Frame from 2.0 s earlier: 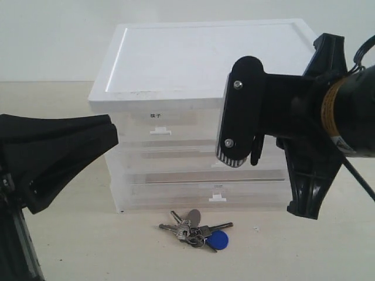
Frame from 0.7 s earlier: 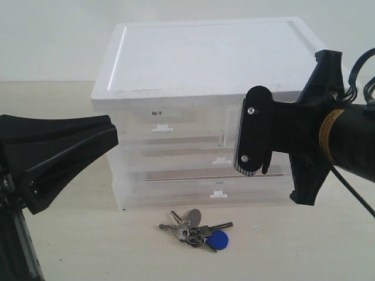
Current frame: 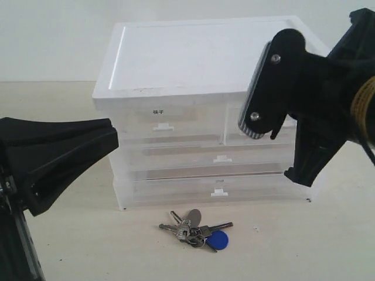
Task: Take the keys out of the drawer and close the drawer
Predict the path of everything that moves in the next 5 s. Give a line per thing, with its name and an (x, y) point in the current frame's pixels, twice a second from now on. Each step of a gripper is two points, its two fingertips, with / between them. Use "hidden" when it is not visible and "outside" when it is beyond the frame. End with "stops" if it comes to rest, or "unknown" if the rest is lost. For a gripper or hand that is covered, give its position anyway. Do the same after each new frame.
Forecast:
translucent white plastic drawer cabinet: (219, 111) (220, 111) (223, 110) (224, 109) (224, 109) (221, 110) (205, 111) (199, 111) (187, 112) (184, 114) (184, 114)
robot's left gripper: (114, 128)/(116, 132) (114, 130)/(117, 133) (115, 131)/(117, 134) (35, 55)/(38, 56) (46, 58)/(48, 58) (90, 55)/(92, 55) (96, 65)/(98, 65) (96, 64)/(98, 64) (87, 61)/(90, 61) (74, 52)/(76, 53) outside
robot's right gripper: (290, 95)/(290, 94) (277, 120)/(277, 120) (258, 122)/(258, 122) (358, 12)/(358, 11) outside (354, 63)/(355, 63) (310, 69)/(310, 69) (300, 71)/(300, 71) (288, 73)/(288, 73) (309, 53)/(309, 53) outside

